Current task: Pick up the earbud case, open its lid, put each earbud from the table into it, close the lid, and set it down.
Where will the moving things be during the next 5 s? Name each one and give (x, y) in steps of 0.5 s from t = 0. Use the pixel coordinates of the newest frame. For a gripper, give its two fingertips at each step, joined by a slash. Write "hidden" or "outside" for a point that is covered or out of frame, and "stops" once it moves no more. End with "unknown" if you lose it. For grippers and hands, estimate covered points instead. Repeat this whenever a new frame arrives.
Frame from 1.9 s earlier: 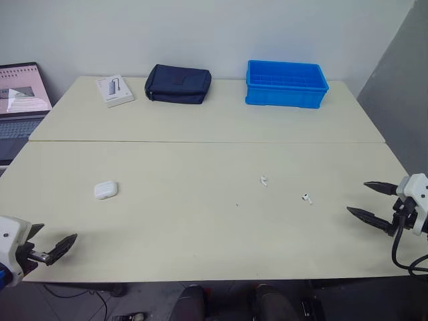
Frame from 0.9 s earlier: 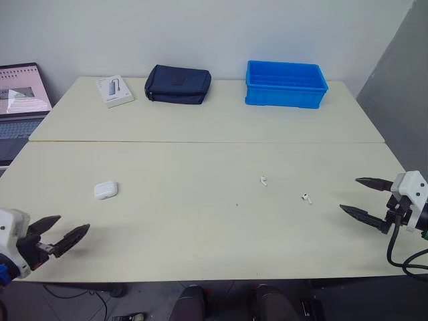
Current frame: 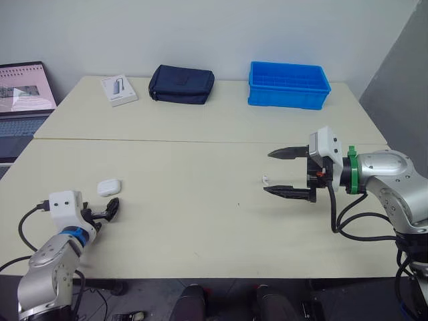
white earbud case: (109, 187) (120, 188) (131, 188) (157, 192) (206, 202) (236, 207) (236, 206) (241, 204) (249, 212) (251, 216) (248, 215)
left gripper: (87, 202)/(118, 198) (102, 196)/(130, 196) (117, 191)/(141, 193) (147, 189)/(166, 199) (201, 193)/(208, 216) (234, 195)/(235, 225) (234, 194)/(238, 223) (220, 201)/(227, 229) (232, 199)/(240, 228) (241, 198)/(248, 229) (245, 202)/(250, 227)
right gripper: (267, 155)/(263, 189) (267, 158)/(263, 191) (267, 161)/(262, 194) (261, 172)/(255, 201) (245, 195)/(237, 213) (235, 209)/(227, 220) (234, 210)/(229, 217) (239, 208)/(235, 215) (249, 210)/(248, 222) stops

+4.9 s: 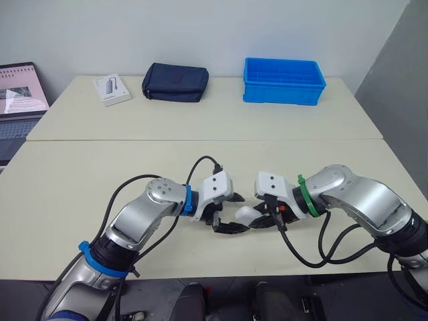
white earbud case: (248, 216) (249, 213) (243, 211) (237, 207) (235, 200) (237, 201) (237, 202) (236, 202) (224, 187) (207, 171) (202, 169)
left gripper: (245, 200)/(250, 228) (245, 209)/(249, 221) (239, 207)/(243, 219) (234, 204)/(239, 215) (232, 199)/(239, 209) (234, 200)/(241, 210) (234, 203)/(240, 213) (233, 204)/(239, 214) (223, 190)/(230, 198) (207, 175)/(215, 180) (203, 173)/(211, 178)
right gripper: (249, 211)/(248, 226) (250, 208)/(250, 223) (262, 199)/(263, 223) (267, 189)/(269, 221) (245, 173)/(245, 210) (236, 168)/(235, 204) (239, 166)/(238, 200) (247, 158)/(244, 192) (287, 163)/(281, 195) (345, 183)/(334, 213) (347, 190)/(336, 217)

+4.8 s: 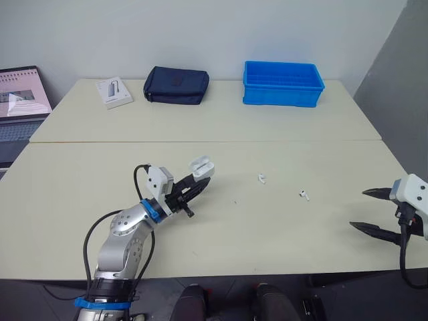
white earbud case: (202, 169) (202, 169) (202, 170) (202, 172) (204, 177) (205, 181) (205, 181) (207, 184) (209, 187) (210, 184) (213, 175)
white earbud: (263, 179) hidden hidden hidden hidden (321, 242) (324, 242) (325, 242) (326, 242) (304, 221) (252, 178)
left gripper: (203, 173)/(211, 178) (203, 173)/(211, 178) (203, 174)/(211, 179) (203, 176)/(211, 180) (204, 181)/(212, 186) (205, 185)/(213, 190) (205, 186)/(213, 191) (207, 188)/(215, 194) (209, 191)/(217, 196) (210, 188)/(218, 194) (213, 179)/(221, 184)
right gripper: (362, 193)/(349, 223) (326, 186)/(315, 208) (290, 179)/(282, 193) (267, 180)/(261, 187) (292, 213)/(291, 221) (313, 237)/(317, 248) (316, 225)/(323, 246) (322, 220)/(324, 244) (323, 231)/(322, 248) (300, 216)/(300, 225) (251, 172)/(247, 180)

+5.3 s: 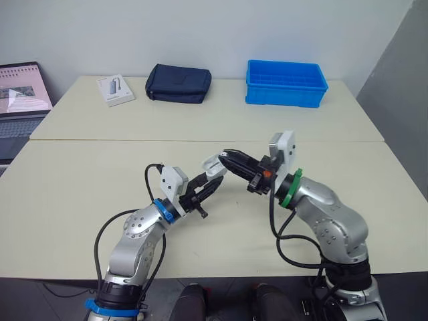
white earbud case: (215, 167) (215, 166) (214, 166) (215, 166) (215, 166) (215, 168) (216, 169) (217, 170) (216, 173) (215, 177) (215, 178)
white earbud: (222, 155) (215, 160) (212, 165) (212, 168) (212, 169) (212, 171) (212, 172) (213, 173) (213, 176) (212, 180) (212, 181)
white earbud: hidden (305, 196) (305, 196) (305, 196) hidden hidden (305, 196) (308, 195) (315, 211) (326, 236) (327, 236)
left gripper: (215, 171)/(223, 177) (215, 170)/(223, 176) (215, 170)/(223, 175) (215, 170)/(224, 175) (215, 170)/(224, 176) (215, 172)/(223, 177) (215, 173)/(223, 178) (216, 174)/(224, 179) (216, 177)/(224, 183) (214, 181)/(222, 187) (215, 182)/(223, 188)
right gripper: (223, 150)/(218, 156) (216, 155)/(210, 161) (212, 157)/(203, 167) (233, 158)/(220, 172) (278, 161)/(262, 179) (308, 171)/(288, 188) (329, 180)/(308, 195) (316, 187)/(304, 195) (312, 208)/(309, 213) (319, 231)/(321, 241) (321, 227)/(325, 242)

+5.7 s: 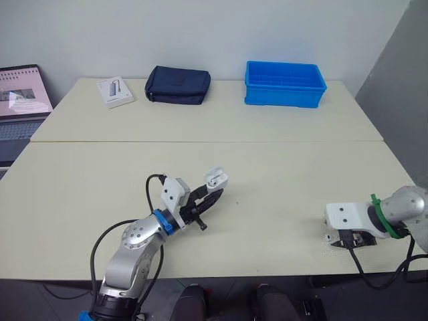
white earbud case: (216, 179) (215, 179) (215, 178) (218, 175) (218, 175) (218, 175) (219, 175) (232, 187) (257, 213) (255, 217) (249, 208)
white earbud: (213, 183) (212, 183) (212, 182) (214, 177) (215, 177) (216, 178) (216, 178) (228, 189) (251, 213) hidden hidden
white earbud: (329, 237) (328, 237) (313, 226) (242, 169) (224, 164) (223, 169) (225, 173) (238, 187) (263, 214) hidden hidden
left gripper: (215, 183)/(223, 189) (215, 183)/(223, 189) (215, 182)/(224, 188) (217, 179)/(225, 184) (218, 179)/(227, 184) (219, 179)/(227, 185) (219, 179)/(227, 185) (231, 191)/(238, 200) (252, 214)/(258, 228) (251, 215)/(257, 227) (248, 208)/(252, 217)
right gripper: (324, 221)/(330, 244) (324, 228)/(327, 243) (310, 221)/(310, 230) (240, 163)/(236, 171) (224, 157)/(219, 165) (224, 162)/(218, 172) (228, 164)/(219, 181) (269, 161)/(259, 175) (266, 190)/(265, 193) (259, 204)/(259, 207) (264, 202)/(264, 205)

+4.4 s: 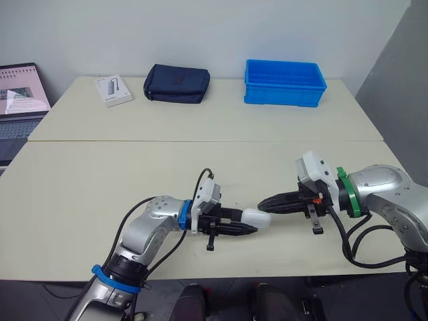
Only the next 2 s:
white earbud case: (256, 219) (250, 209) (244, 202) (237, 201) (233, 202)
left gripper: (252, 216)/(258, 229) (248, 210)/(253, 219) (243, 206)/(248, 213) (217, 207)/(225, 220) (184, 208)/(195, 229)
right gripper: (258, 205)/(257, 208) (263, 203)/(263, 205) (270, 204)/(270, 207) (281, 200)/(281, 212) (287, 189)/(288, 213)

